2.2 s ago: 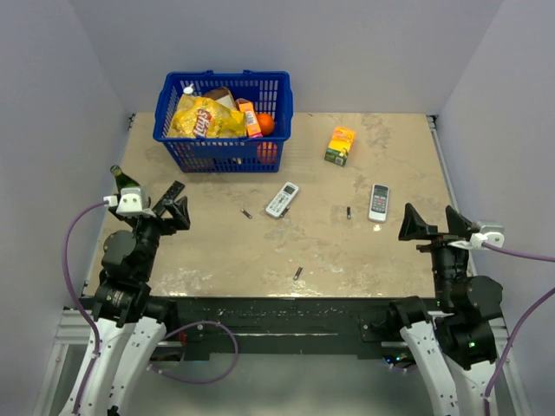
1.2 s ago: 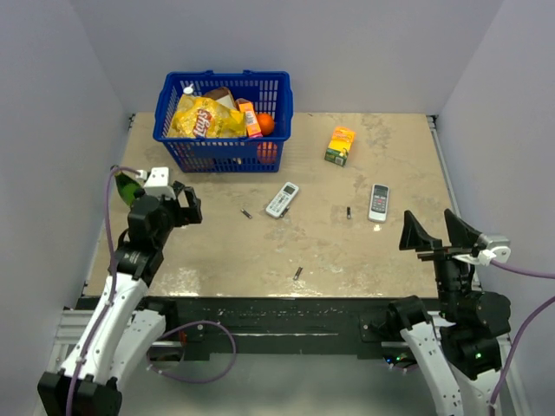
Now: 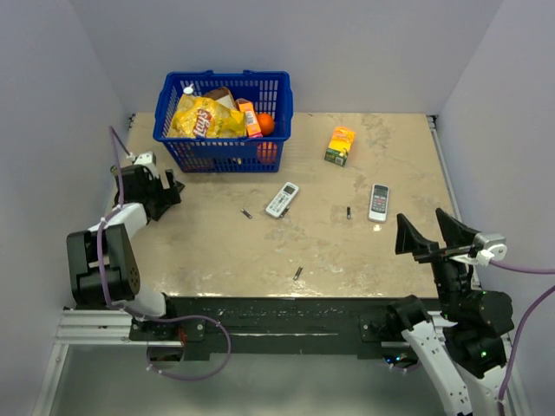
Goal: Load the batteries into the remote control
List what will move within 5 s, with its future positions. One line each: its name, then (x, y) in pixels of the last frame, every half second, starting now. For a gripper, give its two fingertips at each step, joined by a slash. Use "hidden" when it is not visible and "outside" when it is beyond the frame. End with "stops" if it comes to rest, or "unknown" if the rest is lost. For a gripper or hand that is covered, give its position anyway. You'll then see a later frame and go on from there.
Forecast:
black remote control: (168, 198) (173, 200) (181, 203) (190, 217) (198, 226) (198, 227) (204, 217) (217, 201) (228, 191) (225, 194) (227, 196)
black battery cover: hidden hidden hidden (192, 228) (204, 236) (203, 238) (208, 231) (220, 218) (232, 211) (229, 214) (230, 216)
robot's left gripper: (150, 199)/(177, 193) (154, 204)/(180, 200) (173, 211)/(188, 210) (184, 227)/(198, 225) (185, 232)/(209, 228) (186, 218)/(201, 214) (196, 212)/(207, 209) (212, 177)/(222, 178) (224, 178)/(231, 181) (217, 182)/(225, 184) (223, 180)/(230, 185)
robot's right gripper: (399, 212)/(436, 206) (399, 212)/(435, 206) (399, 212)/(435, 206) (398, 213)/(434, 207) (398, 213)/(434, 207) (398, 213)/(434, 207) (381, 209)/(416, 199) (317, 217)/(335, 201) (264, 230)/(281, 214) (215, 229)/(235, 215) (227, 224)/(248, 206)

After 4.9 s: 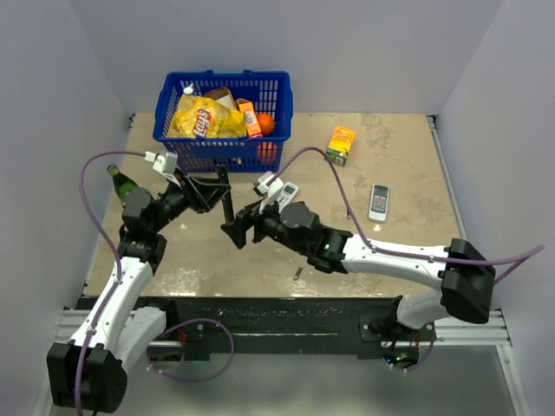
black remote control: (225, 195) (233, 204) (233, 209) (235, 207) (239, 201) (238, 204) (240, 204) (238, 203) (237, 202) (236, 197) (235, 193)
black battery cover: (229, 214) (236, 225) (236, 229) (238, 227) (244, 219) hidden hidden hidden hidden hidden (239, 212)
robot's left gripper: (221, 181)/(228, 184) (231, 189)/(235, 197) (233, 194)/(234, 204) (233, 195)/(234, 206) (232, 191)/(236, 210) (220, 170)/(234, 178) (233, 180)/(244, 185) (237, 180)/(245, 183) (240, 181)/(243, 182) (239, 168)/(243, 169) (235, 175)/(239, 176)
robot's right gripper: (222, 225)/(244, 208) (234, 237)/(244, 214) (229, 245)/(232, 223) (228, 239)/(229, 230) (234, 226)/(240, 216) (239, 224)/(250, 214) (243, 219)/(254, 211) (241, 221)/(252, 213) (238, 221)/(249, 213) (235, 221)/(258, 204) (237, 216)/(259, 200)

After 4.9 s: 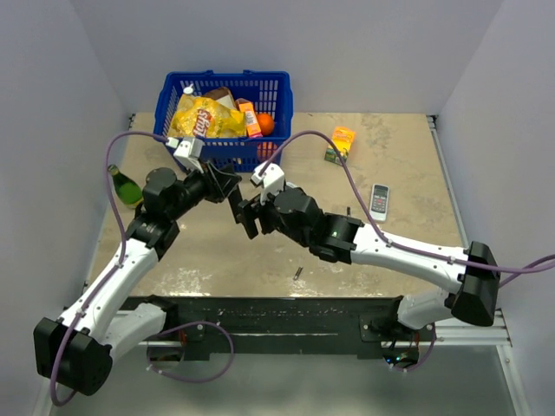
black remote control: (235, 193) (232, 194) (232, 194) (232, 195) (232, 196) (229, 206) (222, 201) (209, 181) (211, 178) (215, 181) (217, 183)
black battery cover: (239, 212) (236, 213) (237, 213) (237, 213) (237, 214) (235, 225) (235, 230) hidden hidden (305, 231) (305, 231)
robot's left gripper: (236, 175)/(239, 176) (234, 177)/(238, 177) (235, 177)/(238, 178) (235, 178)/(238, 179) (234, 178)/(237, 179) (228, 189)/(232, 189) (225, 195)/(229, 195) (195, 152)/(199, 150) (205, 159)/(209, 158) (211, 164)/(215, 164) (214, 164)/(217, 165)
robot's right gripper: (238, 216)/(260, 200) (230, 220)/(250, 205) (229, 213)/(243, 203) (227, 215)/(241, 205) (229, 216)/(239, 208) (229, 229)/(238, 221) (229, 236)/(239, 228) (250, 271)/(259, 262) (285, 239)/(295, 233) (300, 234)/(310, 229) (293, 235)/(314, 224)

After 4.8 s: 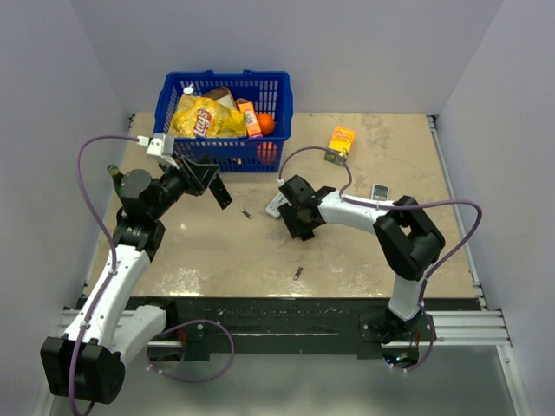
black remote control: (216, 182) (218, 184) (223, 187) (224, 187) (224, 187) (218, 188) (205, 191) (194, 194) (194, 195) (196, 196) (202, 196)
robot's left gripper: (213, 164)/(217, 164) (216, 164)/(220, 165) (224, 168)/(227, 170) (225, 169)/(228, 170) (225, 169)/(228, 170) (226, 169)/(229, 171) (212, 170)/(216, 170) (187, 175)/(191, 174) (189, 176)/(193, 176) (191, 176)/(195, 176) (200, 177)/(204, 177)
robot's right gripper: (295, 234)/(311, 225) (291, 227)/(316, 214) (303, 220)/(331, 208) (307, 235)/(333, 223) (307, 233)/(331, 223) (303, 232)/(326, 223) (292, 230)/(306, 224) (242, 216)/(252, 208) (241, 215)/(248, 209) (239, 212)/(243, 209) (244, 214)/(245, 213)

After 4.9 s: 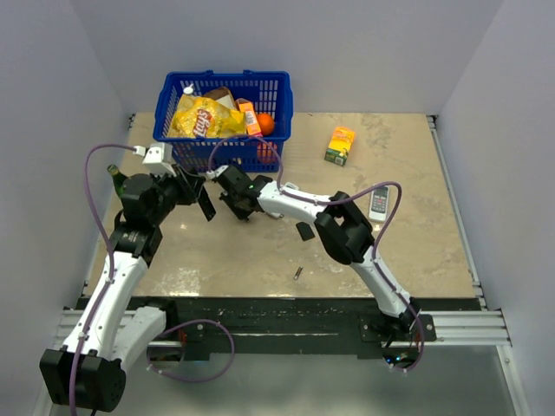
black remote control: (201, 195) (212, 199) (222, 203) (226, 205) (227, 205) (227, 205) (230, 209) (228, 209) stops
small black battery: (245, 216) (240, 215) (235, 214) (231, 210) (232, 212) (233, 212) (234, 216) (234, 218) (233, 222) (232, 224) (231, 226)
robot's left gripper: (199, 177)/(203, 177) (210, 176)/(213, 177) (225, 184)/(227, 185) (229, 187)/(232, 188) (230, 187)/(232, 188) (230, 186)/(232, 187) (232, 191)/(234, 191) (230, 190)/(231, 190) (227, 193)/(228, 192) stops
robot's right gripper: (242, 213)/(243, 212) (252, 212)/(254, 211) (236, 209)/(237, 208) (228, 206)/(230, 205) (231, 207)/(232, 205) (232, 209)/(234, 207) (232, 210)/(233, 209) (231, 213)/(233, 212) (230, 220)/(232, 219) (229, 225)/(231, 224) (225, 229)/(229, 225)

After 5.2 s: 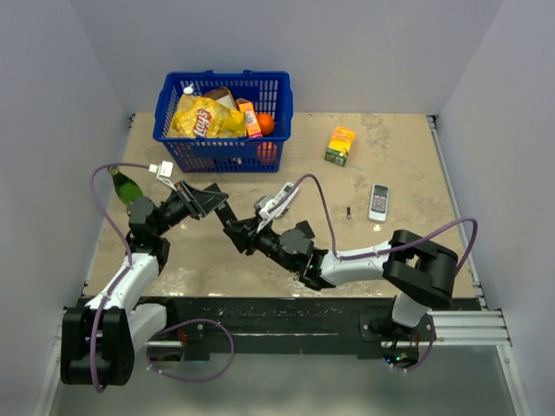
robot's left gripper: (225, 194)/(227, 194) (225, 196)/(226, 196) (224, 196)/(226, 196) (224, 194)/(226, 194) (226, 193)/(228, 193) (227, 193)/(228, 193) (227, 193)/(228, 193) (227, 196)/(228, 195) (224, 192)/(225, 192) (222, 182)/(222, 182) (224, 185)/(225, 185)
robot's right gripper: (223, 230)/(229, 225) (221, 233)/(230, 226) (224, 238)/(236, 228) (226, 238)/(242, 225) (236, 217)/(246, 210) (228, 222)/(231, 220) (227, 218)/(228, 217) (227, 221)/(227, 221) (225, 222)/(225, 222) (244, 254)/(244, 254) (237, 246)/(249, 231)

